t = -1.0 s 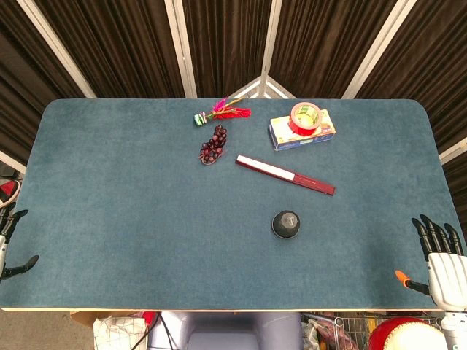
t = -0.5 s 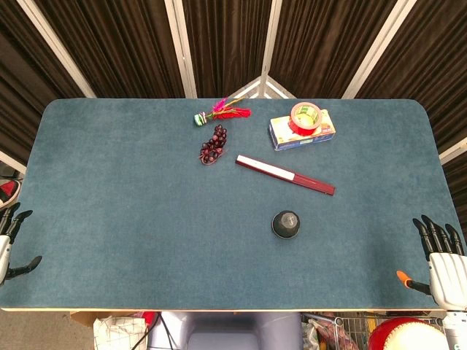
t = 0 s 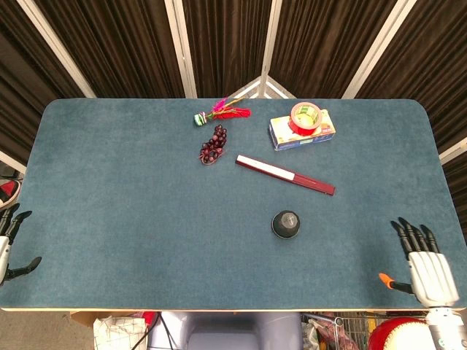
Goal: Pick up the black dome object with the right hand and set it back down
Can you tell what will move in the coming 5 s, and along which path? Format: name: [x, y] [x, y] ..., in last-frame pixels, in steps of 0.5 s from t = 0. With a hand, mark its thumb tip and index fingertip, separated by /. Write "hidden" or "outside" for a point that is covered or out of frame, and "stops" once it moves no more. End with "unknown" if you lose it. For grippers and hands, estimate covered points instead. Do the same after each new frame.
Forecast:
black dome dice cup: [286, 224] [286, 224] [286, 224] [286, 224] [286, 224] [287, 225] [286, 226] [285, 226] [281, 220] [285, 214] [297, 207]
round black dice tray: [285, 225] [285, 225] [285, 225] [285, 225] [285, 225] [285, 227] [284, 227] [283, 228] [271, 222] [273, 215] [293, 208]
left robot hand: [41, 257]/[31, 211] [39, 254]/[28, 209] [38, 254]/[27, 209] [36, 252]/[24, 206] stops
right robot hand: [379, 274]/[391, 222] [345, 264]/[349, 212] [313, 250]/[314, 201] [297, 247]/[296, 201] [283, 244]/[281, 198] [281, 242]/[280, 197] [280, 240]/[279, 194] [279, 240]/[278, 193] [271, 234]/[275, 186] [275, 228]/[277, 179] [290, 222]/[286, 176]

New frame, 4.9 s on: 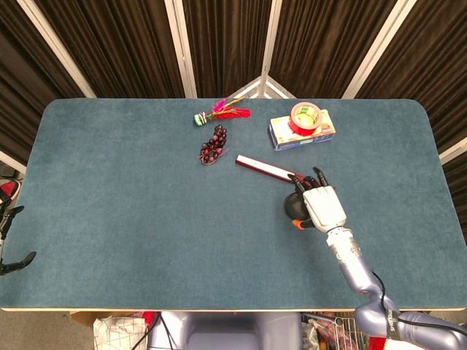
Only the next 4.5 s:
black dome dice cup: [299, 206] [286, 212] [278, 216] [286, 222] [290, 226] [289, 227] [289, 227] [286, 226] [300, 216] [325, 218]
round black dice tray: [297, 206] [278, 214] [263, 218] [278, 223] [288, 228] stops
right robot hand: [293, 221]/[288, 175] [277, 227]/[279, 178] [268, 228]/[274, 180] [277, 236]/[277, 189] [285, 241]/[278, 197] [288, 242]/[279, 199] [289, 241]/[280, 198] [284, 238]/[278, 202] [295, 228]/[293, 192] [321, 230]/[320, 195]

